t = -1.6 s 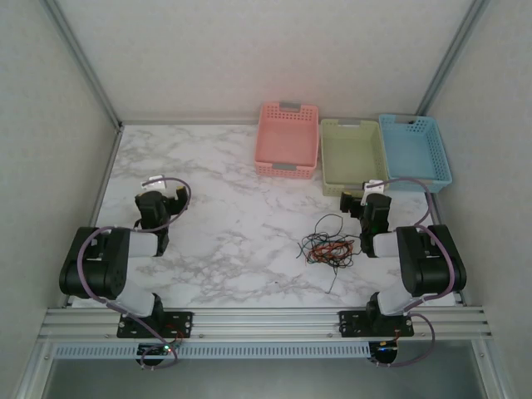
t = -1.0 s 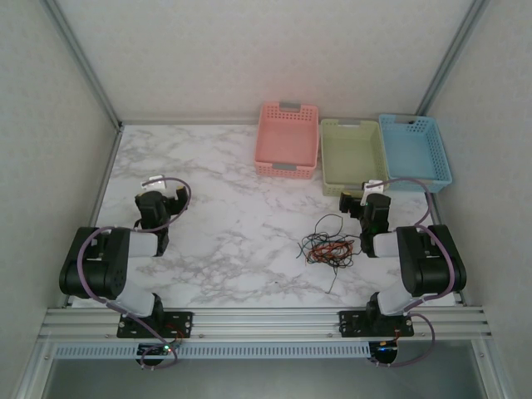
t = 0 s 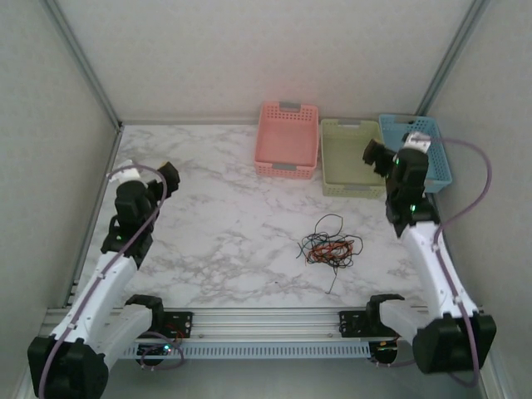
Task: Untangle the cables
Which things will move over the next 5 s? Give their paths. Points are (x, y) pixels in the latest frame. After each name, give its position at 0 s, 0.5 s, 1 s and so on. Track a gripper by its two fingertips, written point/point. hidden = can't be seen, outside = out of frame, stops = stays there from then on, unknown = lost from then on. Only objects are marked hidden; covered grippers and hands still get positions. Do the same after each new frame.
pink basket: (287, 140) (287, 140) (287, 140) (284, 140) (262, 142) (238, 144) (229, 145) stops
green basket: (353, 158) (353, 158) (353, 158) (346, 154) (323, 148) (300, 149) (291, 151) stops
blue basket: (414, 153) (414, 153) (414, 153) (407, 153) (383, 148) (360, 144) (350, 143) stops
robot's left gripper: (135, 179)/(163, 163) (161, 191)/(187, 181) (162, 203)/(189, 196) (163, 206)/(190, 200) (165, 202)/(191, 195) (165, 200)/(191, 192) (158, 201)/(187, 193) (160, 206)/(188, 201) (163, 211)/(190, 206) stops
robot's right gripper: (377, 141)/(408, 153) (380, 145)/(404, 152) (378, 154)/(394, 159) (375, 154)/(378, 154) (353, 147)/(355, 147) (322, 147)/(324, 147) (308, 152)/(322, 152) (333, 153)/(351, 155) (315, 235)/(330, 238) (311, 224)/(320, 227) (313, 220)/(314, 220)

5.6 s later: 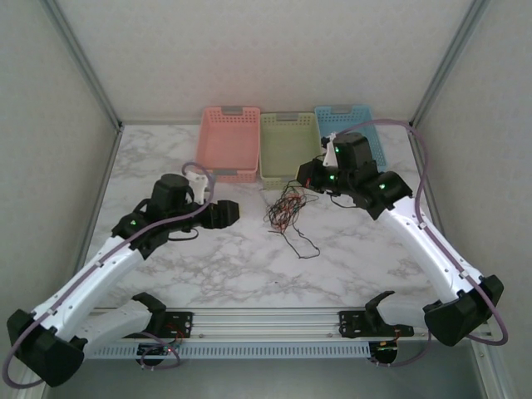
red and green cable bundle: (287, 209) (283, 228) (285, 233) (286, 235) (286, 235) (286, 235) (285, 234) (283, 227) (283, 221) (293, 221) (293, 213)
thin black cable: (283, 208) (279, 225) (281, 230) (282, 231) (282, 231) (281, 231) (280, 230) (256, 220) (234, 211) (219, 213) (190, 193)
long black cable: (290, 200) (287, 214) (288, 218) (288, 219) (288, 219) (288, 219) (288, 219) (300, 208) (312, 201) (320, 204) (319, 202)
short black cable: (299, 242) (301, 249) (302, 249) (302, 249) (302, 249) (302, 249) (302, 249) (302, 249) (302, 250) (303, 256) (303, 256)
robot's left gripper: (217, 205)/(239, 206) (241, 220)/(260, 222) (253, 214)/(271, 216) (264, 210)/(279, 212) (268, 219)/(280, 220) (268, 222)/(277, 223) (267, 222)/(267, 222) (189, 205)/(189, 205) (144, 205)/(144, 205) (113, 199)/(113, 198) (77, 169)/(78, 169)
robot's right gripper: (296, 173)/(297, 173) (294, 178)/(295, 178) (294, 179)/(294, 180) (294, 181)/(294, 181) (294, 181)/(294, 181) (294, 181)/(294, 181) (294, 182)/(295, 182) (345, 159)/(345, 159) (372, 165)/(373, 165) (380, 172)/(380, 172) (380, 184)/(380, 185)

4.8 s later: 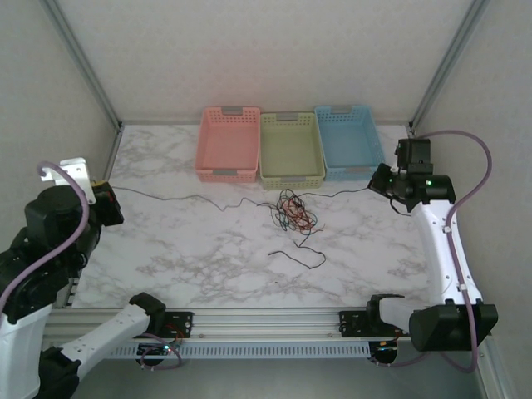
thin black cable: (199, 200) (175, 182) (195, 186) (235, 204) (230, 218) (227, 219) (227, 219) (227, 219) (227, 219) (230, 200) (200, 196)
robot's left gripper: (97, 183)/(98, 182) (47, 152)/(48, 152) (117, 138)/(118, 138) (202, 215)/(203, 215) (187, 206)/(214, 206) (233, 194)/(252, 199) (239, 189)/(253, 192) (243, 196)/(250, 198) (243, 197)/(243, 197) (229, 172)/(229, 172) (201, 161)/(201, 161)
robot's right gripper: (379, 180)/(380, 180) (379, 189)/(379, 189) (371, 192)/(371, 192) (366, 193)/(367, 193) stops

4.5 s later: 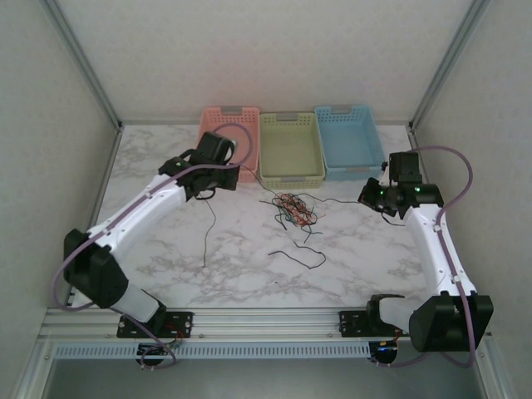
red and green cable bundle: (294, 211) (292, 214) (289, 218) stops
thin black cable: (230, 200) (200, 196) (169, 193) (146, 187) (174, 153) (211, 110) (224, 105) (227, 135) (233, 146) stops
long black cable: (315, 206) (316, 210) (317, 214) (318, 217) (318, 217) (316, 218) stops
robot's left gripper: (229, 172)/(229, 172) (202, 161)/(202, 162) (160, 158)/(160, 158) (135, 157)/(135, 157) (169, 155)/(169, 155) (200, 83)/(201, 83) (218, 60)/(218, 60) (231, 112)/(231, 112) (231, 132)/(236, 131) (226, 141)/(238, 139) (248, 184)/(264, 187)
robot's right gripper: (364, 195)/(364, 196) (364, 196)/(365, 196) (372, 197)/(373, 197) (379, 199)/(379, 199) (372, 201)/(372, 201) (370, 201)/(371, 201) (369, 201)/(369, 201) (369, 201)/(369, 201) (368, 202)/(368, 202) (366, 202)/(366, 202) (357, 196)/(358, 196)

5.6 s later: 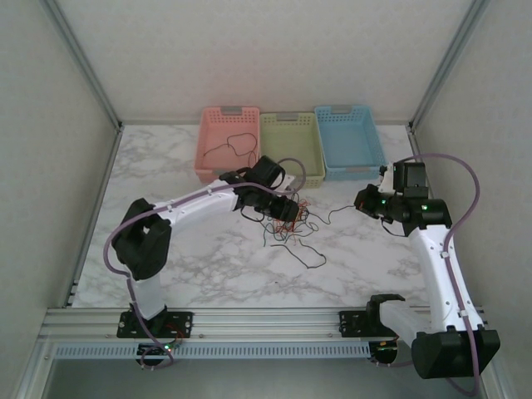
red and green cable bundle: (288, 219) (288, 219) (283, 220) (253, 224) (223, 228) (190, 229) (189, 234) (214, 250) stops
long black cable: (313, 216) (313, 216) (312, 217) (304, 218) (297, 219) (307, 234) (292, 226) (301, 222) (306, 199) stops
robot's left gripper: (286, 210)/(297, 214) (290, 219)/(294, 220) (264, 195)/(264, 195) (167, 178)/(167, 178) (113, 173)/(114, 173) (99, 171)/(99, 171) (134, 183)/(134, 183) (189, 197)/(194, 197) (227, 207)/(244, 211) (255, 231)/(270, 236) (253, 246)/(267, 250)
robot's right gripper: (357, 199)/(357, 199) (357, 199)/(357, 199) (362, 199)/(362, 199) (380, 192)/(380, 192) (394, 196)/(395, 197) (396, 196)/(396, 196) (379, 164)/(379, 164) (364, 146)/(364, 146) (368, 134)/(368, 134) stops

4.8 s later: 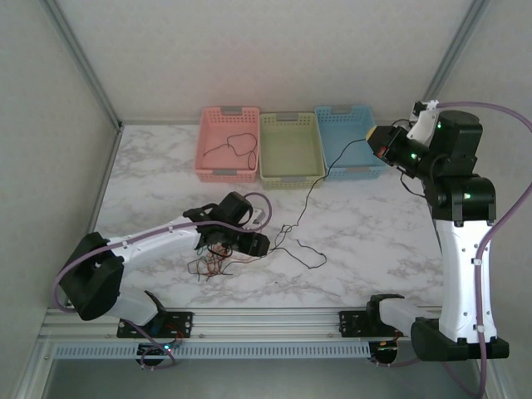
long black cable: (308, 201) (308, 201) (308, 201) (300, 187) (382, 209) (347, 165) (321, 123) (278, 99) (252, 97) (242, 115) (227, 99)
robot's left gripper: (252, 242)/(267, 247) (258, 249)/(270, 252) (263, 250)/(264, 250) (201, 213)/(202, 213) (167, 215)/(168, 215) (181, 217)/(181, 217) (189, 218)/(189, 218) (192, 219)/(192, 219) stops
robot's right gripper: (369, 131)/(369, 132) (369, 132)/(369, 132) (369, 133)/(369, 133) (397, 144)/(398, 144) (422, 155)/(422, 155) (382, 121)/(382, 121) (350, 72)/(350, 73) (310, 38)/(310, 39) (265, 40)/(265, 40) (241, 81)/(242, 82) (244, 39)/(244, 39)

